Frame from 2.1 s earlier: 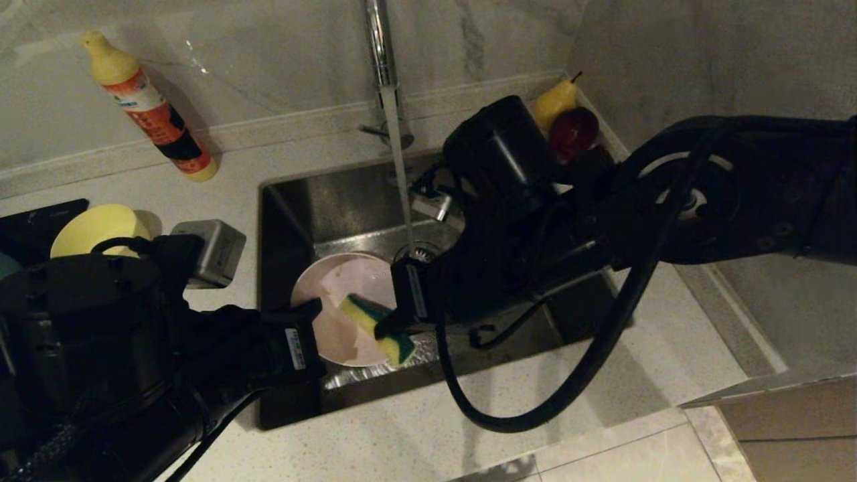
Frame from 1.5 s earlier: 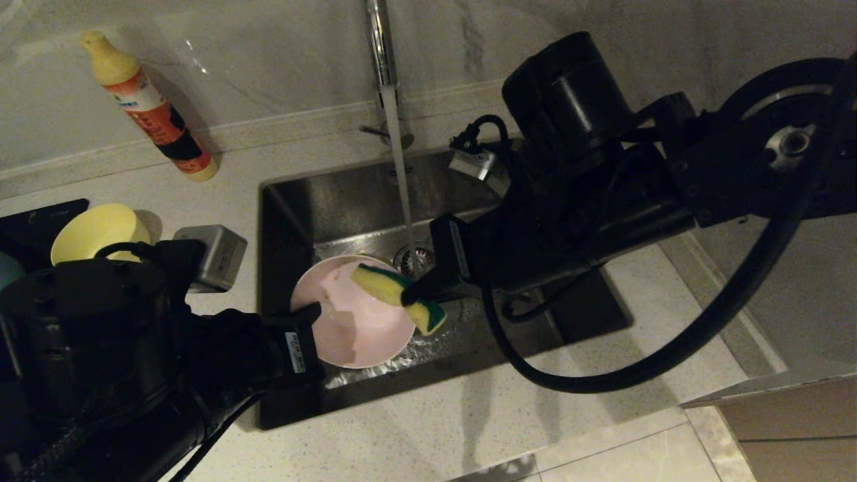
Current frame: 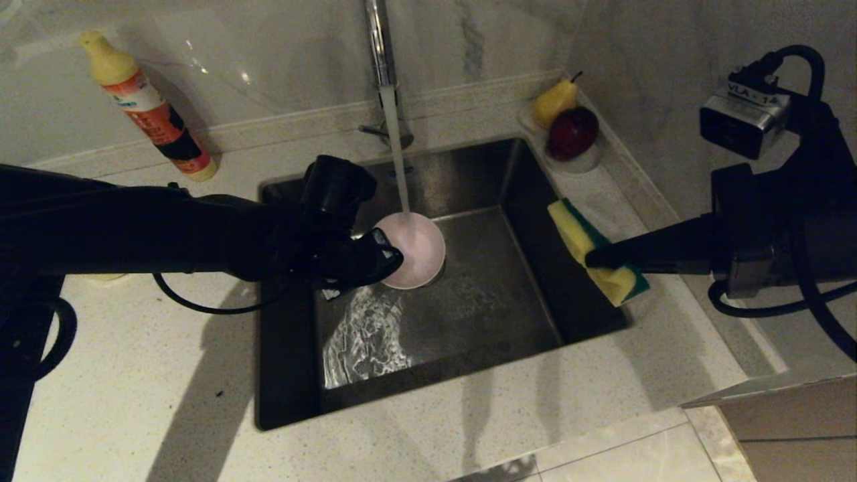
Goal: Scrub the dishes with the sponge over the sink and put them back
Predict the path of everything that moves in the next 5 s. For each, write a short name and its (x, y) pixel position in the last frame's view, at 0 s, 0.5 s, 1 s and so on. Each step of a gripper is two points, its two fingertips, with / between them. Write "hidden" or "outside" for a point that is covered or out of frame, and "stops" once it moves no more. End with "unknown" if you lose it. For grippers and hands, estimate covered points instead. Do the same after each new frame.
pink bowl: (407, 250) (407, 254) (406, 258) (379, 253) (348, 248) (328, 213) (307, 178) (276, 160) (203, 213) (130, 266) (88, 305)
yellow and green sponge: (597, 252) (612, 257) (619, 254) (622, 264) (625, 276) (622, 286) (619, 296) (618, 308) (630, 327) (642, 347) (650, 360)
robot's left gripper: (376, 270)/(377, 270) (378, 275)/(379, 274) (376, 278)/(377, 278) (364, 273)/(365, 272) (305, 247)/(306, 247) (263, 179)/(264, 179) (242, 146)/(243, 147) (250, 155)/(251, 155) (228, 185)/(229, 185) (52, 293)/(53, 292) (46, 364)/(48, 363)
robot's right gripper: (584, 271)/(585, 272) (600, 275)/(601, 276) (606, 271)/(607, 272) (610, 276)/(611, 277) (613, 295)/(614, 295) (603, 310)/(604, 311) (598, 313)/(599, 314) (607, 334)/(608, 334) (628, 359)/(629, 360) (641, 380)/(642, 380) (642, 377)/(642, 377)

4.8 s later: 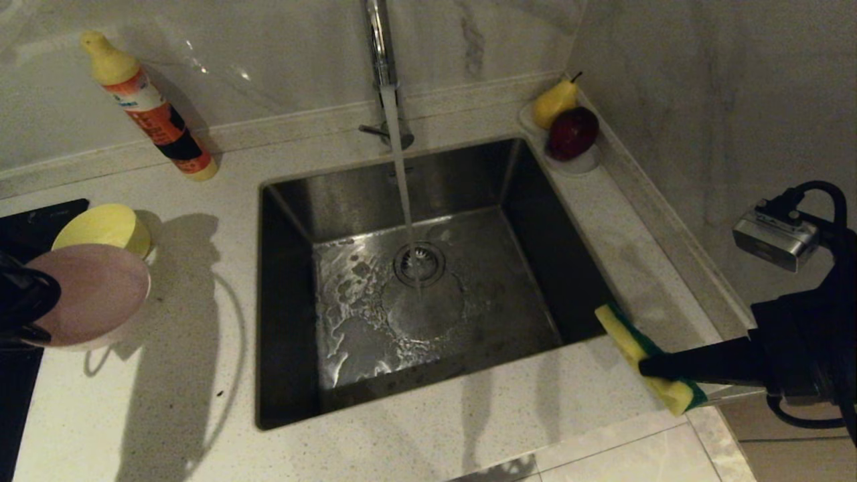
pink bowl: (86, 297) (91, 317) (96, 337) (102, 349) stops
yellow and green sponge: (649, 359) (651, 362) (653, 365) (659, 369) (668, 368) (668, 367) (666, 367) (668, 370) (681, 376) (706, 380) (726, 384)
robot's left gripper: (36, 342)/(38, 341) (58, 387)/(59, 386) (55, 406)/(81, 380) outside/(62, 327) (54, 260)/(55, 259) (112, 189)/(113, 189) outside outside outside outside outside
robot's right gripper: (641, 379)/(642, 379) (639, 377)/(640, 377) (641, 376)/(642, 376) (651, 390)/(652, 390) (661, 388)/(662, 389) (657, 386)/(658, 387) (654, 388)/(654, 389) (658, 390)/(659, 390) (665, 385)/(666, 385) (689, 357)/(690, 356) (722, 408)/(723, 408)

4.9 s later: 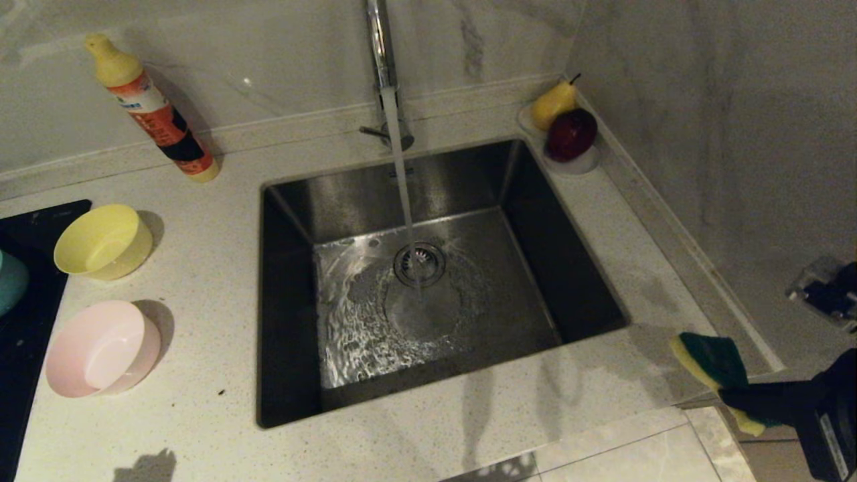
yellow and green sponge: (727, 383) (715, 390) (692, 360) (677, 337) (664, 315) (655, 298) (646, 288) (641, 284) stops
robot's right gripper: (719, 400)/(720, 400) (711, 413)/(713, 412) (687, 378)/(688, 377) (670, 349)/(671, 349) (656, 330)/(657, 329) (644, 308)/(645, 308) (635, 304)/(636, 304) (635, 299)/(636, 299) (620, 304)/(660, 292) (614, 291)/(674, 273) (678, 252)/(688, 248)

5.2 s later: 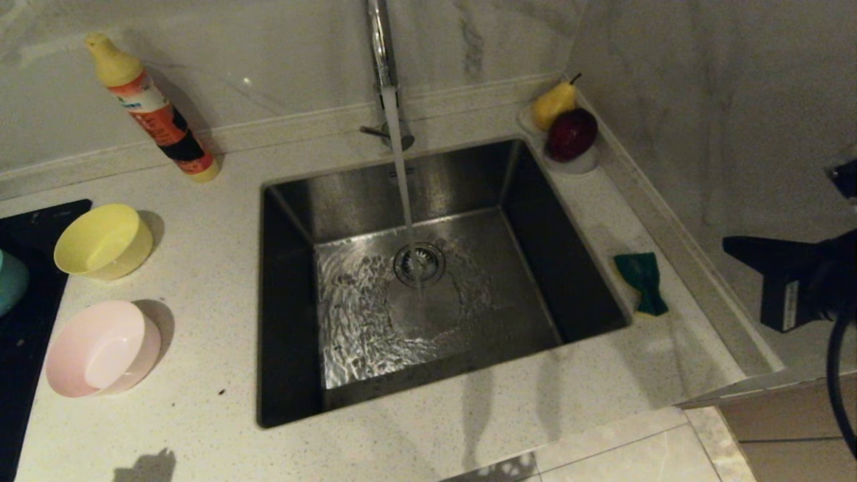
robot's left gripper: outside outside outside outside outside outside outside outside (224, 131)/(225, 130) (312, 164)/(313, 164) (341, 183)/(341, 182)
robot's right gripper: (718, 249)/(719, 248) (852, 350)/(854, 349) outside outside stops

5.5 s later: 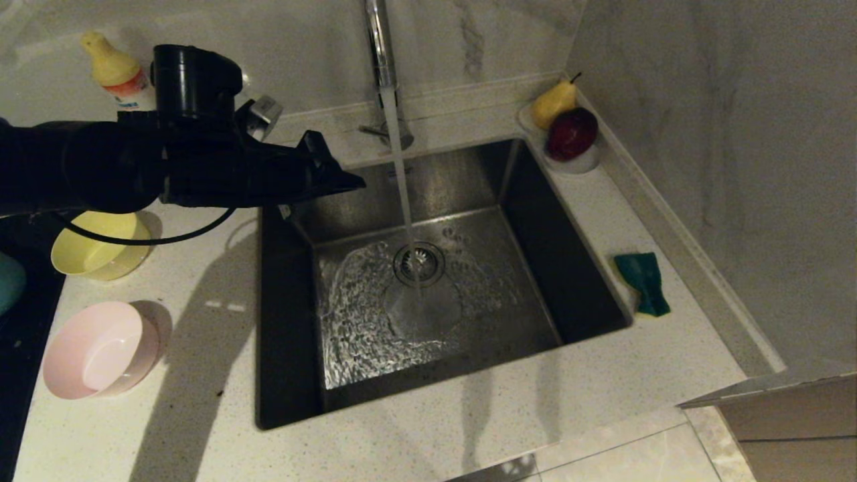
robot's left gripper: (359, 183)/(359, 182) (361, 154)/(362, 154) (369, 143)/(369, 143) (373, 144)/(374, 143) (370, 130)/(371, 129) (361, 124)/(362, 124) (352, 120)/(352, 120) (338, 112)/(339, 111) (228, 95)/(229, 94) outside outside

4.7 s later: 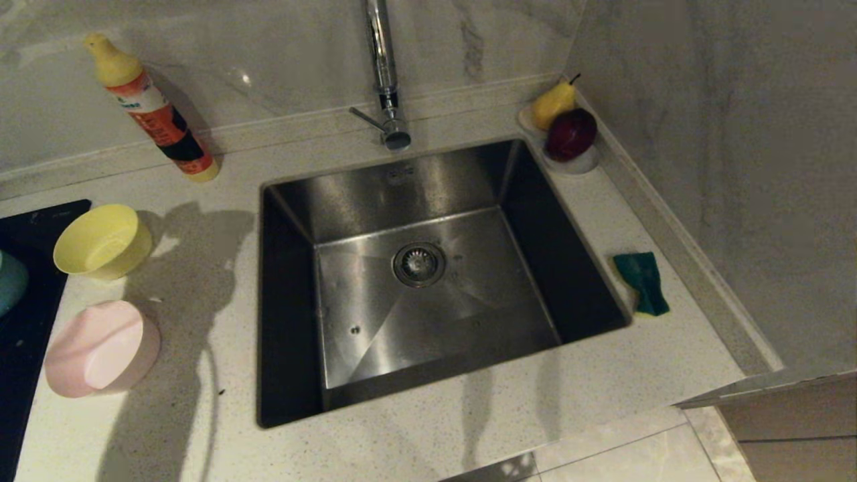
yellow bowl: (102, 242) (102, 242) (102, 242) (102, 242) (102, 242) (102, 242) (101, 243) (99, 250) (87, 246) (74, 242) (62, 237)
robot's left gripper: outside outside outside/(6, 262) (2, 290)/(58, 248) (5, 312)/(70, 260) (19, 321)/(84, 265) (32, 329)/(95, 272) (54, 305)/(79, 282) (62, 288)/(63, 287) outside outside

